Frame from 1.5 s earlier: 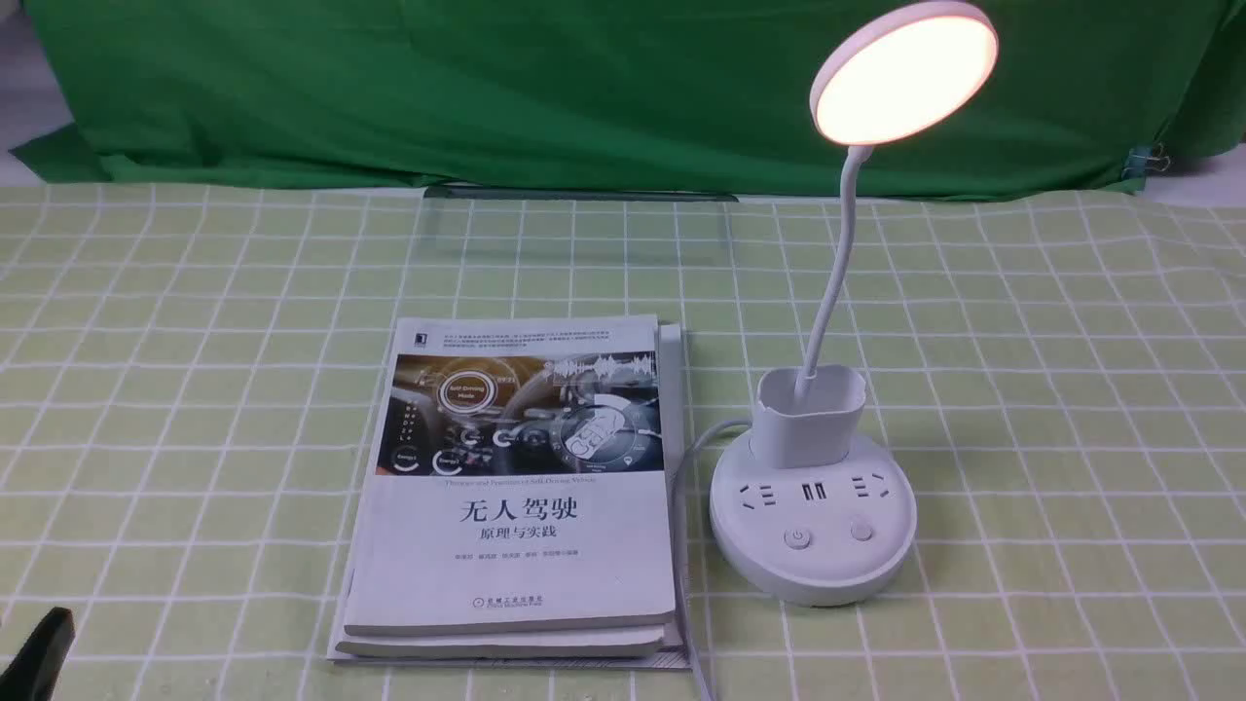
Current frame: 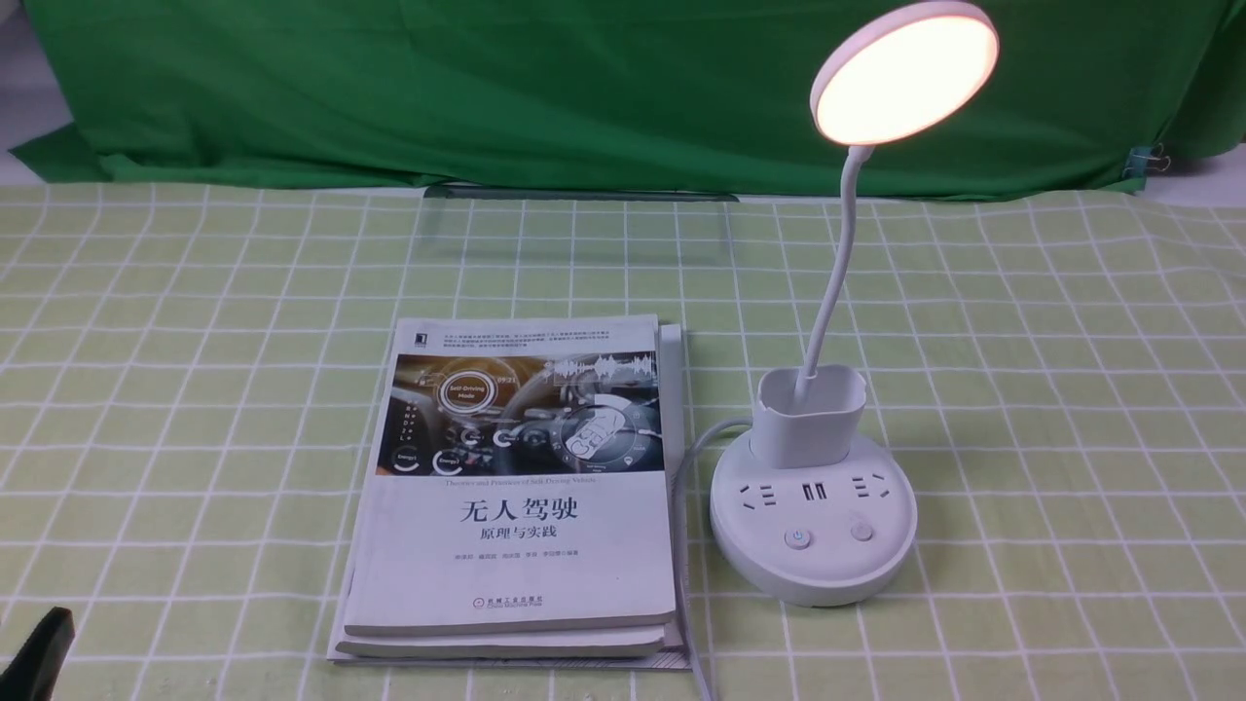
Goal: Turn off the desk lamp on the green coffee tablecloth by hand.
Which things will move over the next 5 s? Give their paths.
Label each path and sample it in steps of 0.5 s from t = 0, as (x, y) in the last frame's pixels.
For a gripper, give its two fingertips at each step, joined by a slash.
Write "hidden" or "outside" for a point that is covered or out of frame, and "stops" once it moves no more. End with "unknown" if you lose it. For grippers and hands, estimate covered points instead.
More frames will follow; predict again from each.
robot's right gripper: outside outside (1089, 445)/(1096, 443) (891, 451)/(897, 448) (867, 463)/(872, 461) (836, 449)/(841, 447) (829, 470)/(835, 468) (840, 439)/(846, 437) (832, 468)/(838, 466) (844, 430)/(850, 428) (837, 459)/(843, 456)

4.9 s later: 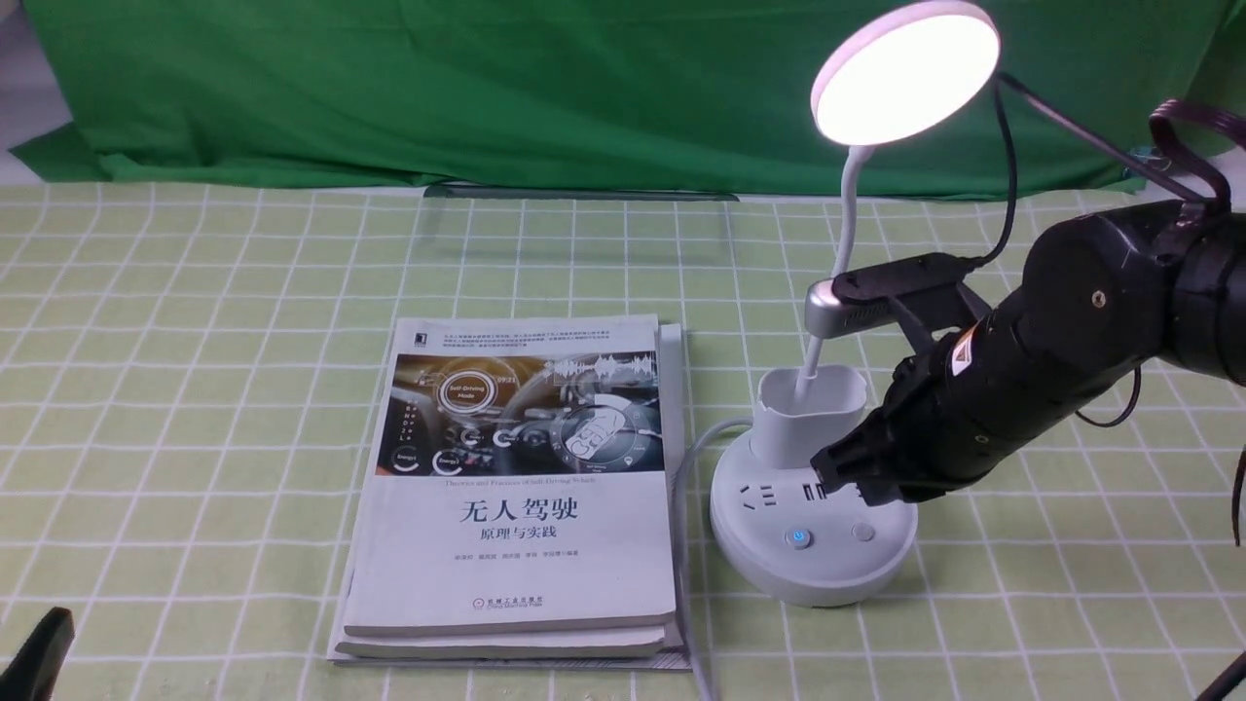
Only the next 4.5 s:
robot's right gripper: (842, 434)/(848, 432) (835, 471)/(840, 469) (931, 438)/(937, 435) (1004, 390)/(1011, 387) outside outside outside outside outside outside

